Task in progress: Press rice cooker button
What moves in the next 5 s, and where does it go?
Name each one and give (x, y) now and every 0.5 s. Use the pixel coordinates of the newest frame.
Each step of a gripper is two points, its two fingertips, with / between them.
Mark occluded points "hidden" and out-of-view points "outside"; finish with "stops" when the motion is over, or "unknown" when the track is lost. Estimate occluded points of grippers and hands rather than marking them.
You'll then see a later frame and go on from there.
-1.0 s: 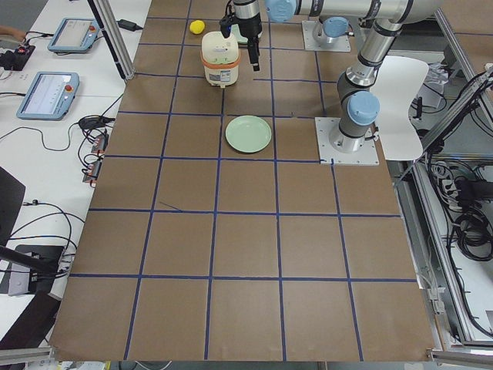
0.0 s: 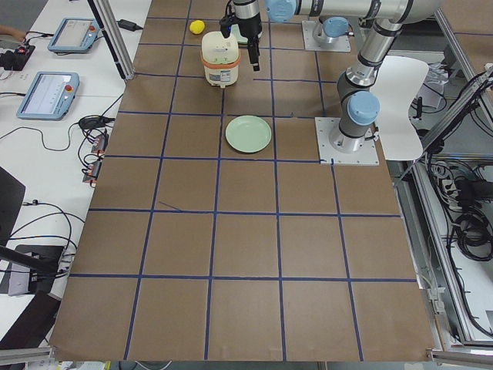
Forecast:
left gripper: (243, 17)/(243, 15) (237, 17)/(237, 15) (229, 17)/(229, 15) (222, 19)/(222, 18) (219, 28)/(219, 27) (217, 33)/(217, 31) (218, 35)/(218, 33) (219, 32)/(219, 31) (221, 27)/(221, 26) (223, 22)/(223, 21) (228, 19)/(228, 17)
right gripper: (257, 70)/(253, 61) (257, 70)/(253, 61) (257, 70)/(253, 61) (257, 70)/(254, 61) (257, 70)/(254, 61) (249, 69)/(247, 60) (236, 68)/(235, 59) (232, 67)/(231, 58) stops

